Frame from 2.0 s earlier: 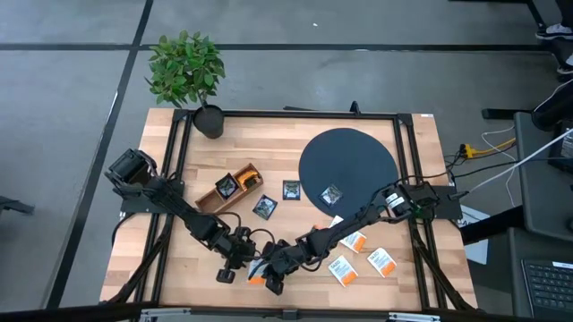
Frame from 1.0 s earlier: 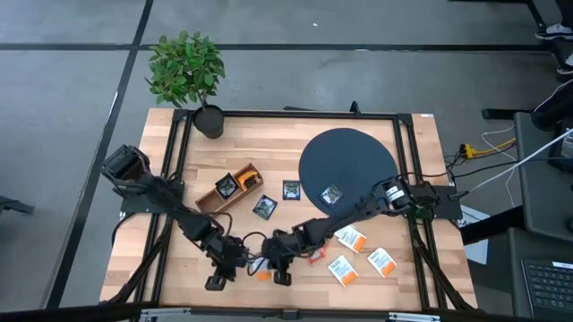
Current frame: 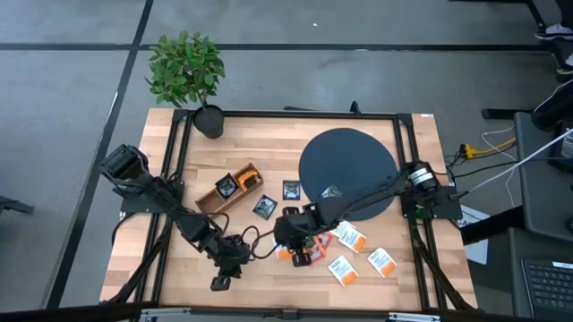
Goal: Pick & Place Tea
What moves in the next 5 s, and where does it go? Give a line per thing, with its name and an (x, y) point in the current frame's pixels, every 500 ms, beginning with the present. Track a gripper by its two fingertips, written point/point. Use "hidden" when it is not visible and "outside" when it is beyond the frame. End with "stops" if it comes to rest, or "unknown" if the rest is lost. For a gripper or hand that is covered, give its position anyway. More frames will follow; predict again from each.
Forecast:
white and orange tea bag: (282, 247) (283, 246) (283, 245) (283, 245) (283, 245) (283, 245) (281, 244) (277, 241) (271, 238) (256, 228) (240, 217)
robot's left gripper: (241, 275)/(240, 278) (263, 252)/(263, 256) (272, 230)/(272, 236) (274, 228)/(277, 233) (276, 225)/(278, 228) (273, 230)/(276, 233) (274, 231)/(277, 234) (271, 238)/(274, 241) (271, 240)/(271, 240) (273, 237)/(274, 237) (242, 217)/(242, 218)
robot's right gripper: (284, 246)/(284, 245) (294, 259)/(294, 258) (294, 265)/(295, 264) (297, 256)/(297, 256) (296, 257)/(296, 257) (292, 257)/(292, 257) (289, 252)/(289, 252) (284, 243)/(284, 243) (284, 241)/(284, 241) (285, 246)/(285, 245) (290, 252)/(290, 251)

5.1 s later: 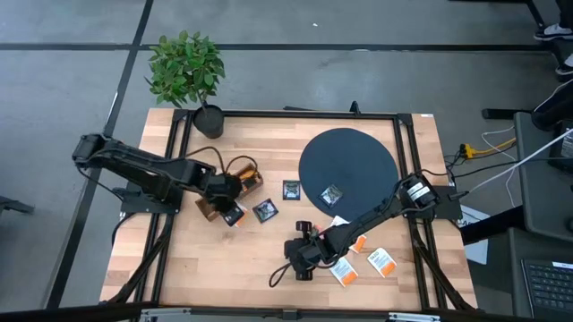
white and orange tea bag: (236, 215) (222, 210) (213, 203) (209, 198) stops
robot's left gripper: (236, 215)/(236, 215) (223, 215)/(223, 215) (211, 202)/(212, 202) (209, 199)/(209, 199) (206, 197)/(206, 198) (207, 197)/(207, 198) (207, 196)/(208, 198) (207, 194)/(209, 197) (216, 179)/(218, 182) (247, 194)/(249, 197) (266, 215)/(266, 218)
robot's right gripper: (290, 252)/(290, 250) (290, 249)/(290, 249) (290, 248)/(290, 247) (291, 248)/(291, 246) (290, 247)/(291, 246) (290, 246)/(290, 245) (290, 246)/(290, 245) (290, 246)/(290, 245) (290, 246)/(290, 245) (297, 242)/(297, 242) (310, 247)/(311, 246)

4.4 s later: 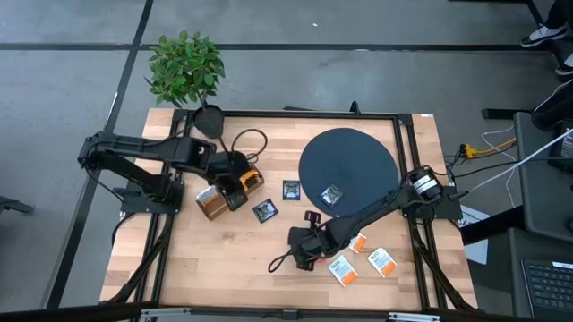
red tea bag: (315, 251) (315, 251) (315, 251) (315, 251) (315, 251) (315, 251) (315, 251) (315, 251) (313, 249) (312, 248) (299, 237)
robot's left gripper: (243, 191)/(244, 194) (261, 212)/(262, 215) (291, 224)/(292, 227) (292, 226)/(293, 229) (297, 231)/(297, 233) (308, 236)/(308, 238) (304, 237)/(304, 240) (306, 237)/(305, 240) (304, 243)/(304, 246) (307, 240)/(307, 240) (295, 234)/(295, 235)
robot's right gripper: (297, 241)/(298, 240) (308, 248)/(308, 247) (346, 237)/(346, 237) (339, 245)/(340, 246) (329, 244)/(329, 244) (319, 255)/(319, 254) (318, 262)/(318, 262) (319, 261)/(319, 261) (316, 254)/(317, 254) (316, 254)/(316, 253) (315, 259)/(315, 258)

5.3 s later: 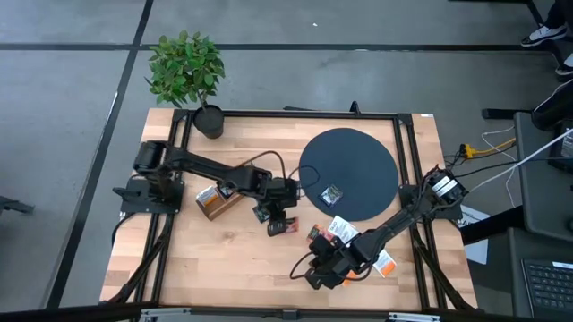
red tea bag: (287, 225) (281, 213) (273, 202) (260, 177) (252, 166) (248, 159) (247, 159) (246, 159) hidden hidden hidden
robot's left gripper: (286, 223)/(286, 223) (278, 210)/(278, 210) (266, 201)/(266, 201) (253, 172)/(253, 172) (244, 160)/(244, 160) (244, 160)/(244, 160) (244, 160)/(244, 160) (244, 159)/(244, 159) (241, 165)/(241, 165) (244, 172)/(244, 172) (244, 172)/(244, 172)
robot's right gripper: (310, 264)/(311, 264) (310, 264)/(311, 263) (311, 258)/(312, 258) (315, 252)/(315, 251) (313, 239)/(313, 238) (297, 235)/(297, 233) (291, 235)/(291, 234) (300, 236)/(300, 235) (304, 235)/(305, 234) stops

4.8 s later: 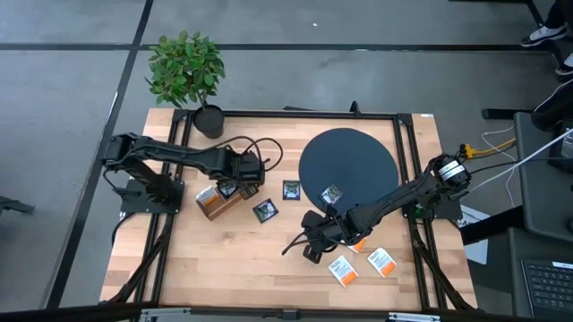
dark blue tea bag: (265, 211) (265, 211) (265, 211) (265, 211) (265, 211) (265, 211) (265, 211) (262, 214) (263, 223) (270, 228) (275, 229)
robot's left gripper: (244, 172)/(244, 172) (244, 174)/(244, 174) (243, 172)/(245, 175) (245, 170)/(248, 174) (252, 194)/(254, 198) (248, 206)/(252, 209) (246, 225)/(250, 225) (245, 223)/(249, 224) (243, 228)/(247, 228) (250, 235)/(254, 236) (257, 230)/(259, 231)
robot's right gripper: (305, 234)/(306, 233) (305, 233)/(306, 232) (305, 232)/(306, 231) (306, 232)/(306, 232) (299, 231)/(300, 230) (287, 216)/(287, 215) (279, 215)/(279, 214) (268, 207)/(268, 207) (268, 219)/(268, 219) (273, 229)/(274, 229) (293, 228)/(294, 227)

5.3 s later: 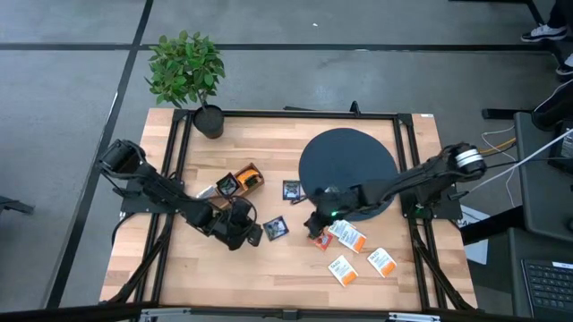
dark blue tea bag: (276, 228) (276, 228) (277, 228) (277, 226) (277, 225) (276, 225) (273, 225) (271, 222) (272, 194) (272, 180) (271, 176)
robot's left gripper: (261, 227)/(261, 227) (267, 228)/(267, 228) (267, 227)/(267, 227) (267, 226)/(267, 226) (268, 225)/(268, 225) (269, 225)/(269, 225) (269, 231)/(270, 231) (246, 192)/(246, 192) (248, 186)/(250, 186) (255, 181)/(257, 182) (267, 180)/(268, 180)
robot's right gripper: (305, 226)/(306, 225) (299, 227)/(299, 226) (298, 229)/(299, 228) (293, 227)/(299, 223) (286, 229)/(291, 227) (286, 228)/(287, 228) (287, 229)/(287, 229) (282, 228)/(282, 228) (285, 197)/(285, 197) (281, 188)/(281, 188) (280, 184)/(280, 184)

